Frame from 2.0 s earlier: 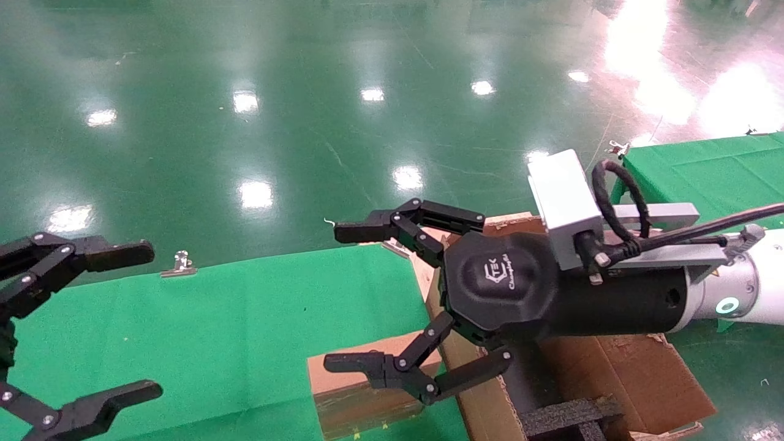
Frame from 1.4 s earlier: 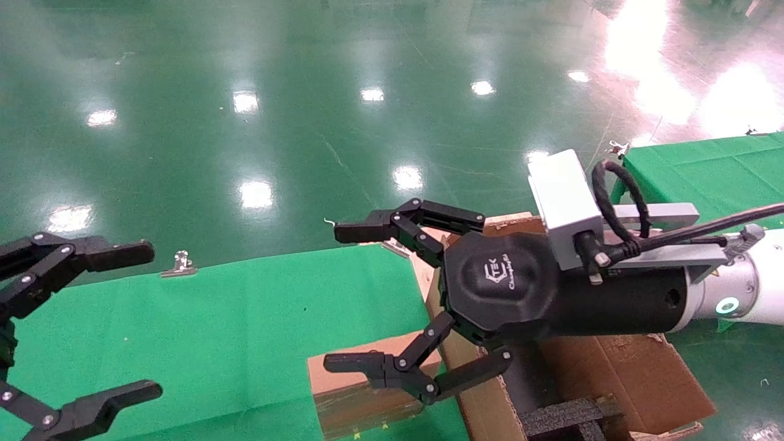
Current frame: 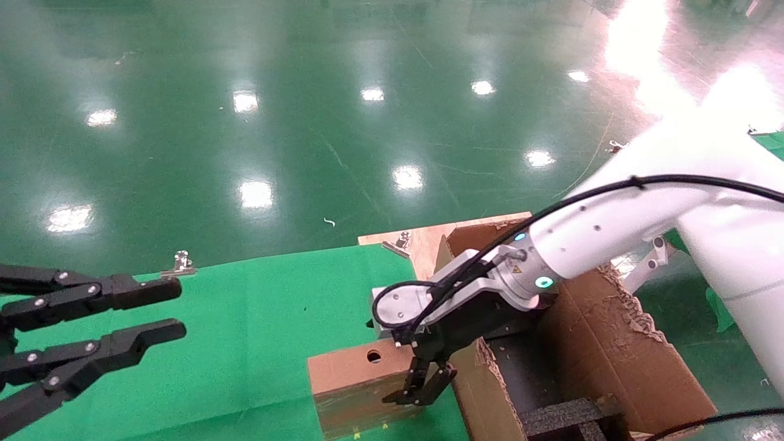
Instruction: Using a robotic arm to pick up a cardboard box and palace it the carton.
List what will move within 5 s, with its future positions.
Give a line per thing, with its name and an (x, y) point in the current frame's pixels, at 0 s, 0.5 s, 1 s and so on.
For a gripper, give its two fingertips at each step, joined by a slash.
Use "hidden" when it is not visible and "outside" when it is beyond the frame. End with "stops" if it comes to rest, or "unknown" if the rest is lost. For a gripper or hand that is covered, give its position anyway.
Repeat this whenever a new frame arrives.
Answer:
small cardboard box: (372, 386) (372, 386) (372, 386) (372, 390) (375, 354) (391, 180) (510, 172) (603, 256) (619, 280) (615, 289) (607, 293)
robot's left gripper: (85, 358)/(83, 316) (87, 344)/(86, 327) (84, 359)/(83, 315) (70, 391)/(68, 294) (53, 413)/(53, 283) stops
robot's right gripper: (385, 396)/(372, 336) (398, 396)/(380, 339) (394, 394)/(379, 343) (388, 386)/(379, 354) (387, 315)/(384, 298) (412, 179)/(411, 163) (533, 173)/(534, 159) (622, 247)/(624, 235) (621, 246)/(626, 237) (620, 262)/(629, 258) (621, 271)/(630, 268)

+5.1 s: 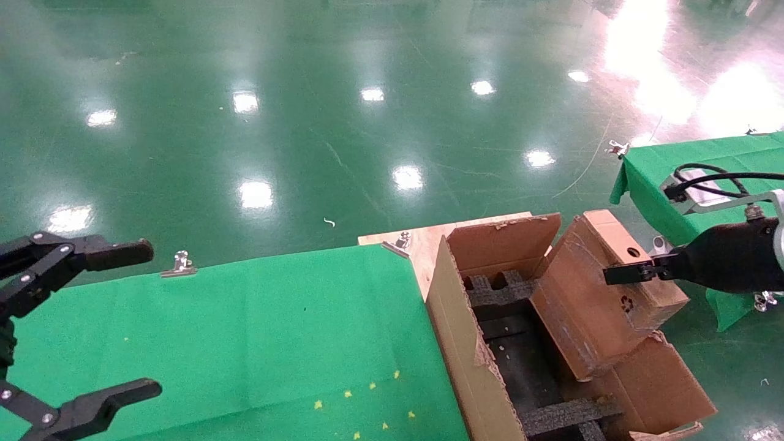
small cardboard box: (606, 294) (617, 304) (604, 314) (590, 324) (582, 338) (577, 350) (577, 352) (574, 354) (561, 360) stops
robot's right gripper: (623, 271)/(632, 269) (627, 281)/(636, 279) (611, 292)/(620, 289) (591, 307)/(600, 305) (579, 329)/(587, 327) (575, 346)/(582, 344) (573, 350)/(582, 348) (572, 342)/(590, 338) (555, 288)/(588, 281) (485, 222)/(523, 212) (451, 220)/(487, 208)

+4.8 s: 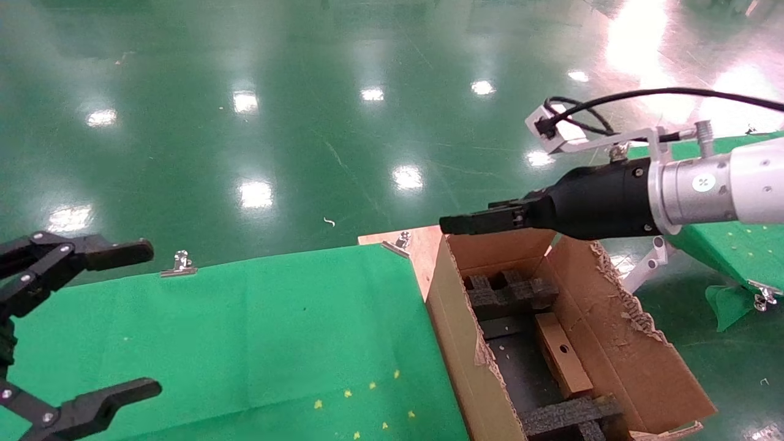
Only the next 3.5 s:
robot's right gripper: (454, 219)/(491, 208) (434, 233)/(469, 216) (390, 265)/(419, 233) (354, 298)/(375, 244) (334, 330)/(346, 247) (338, 350)/(343, 243) stops

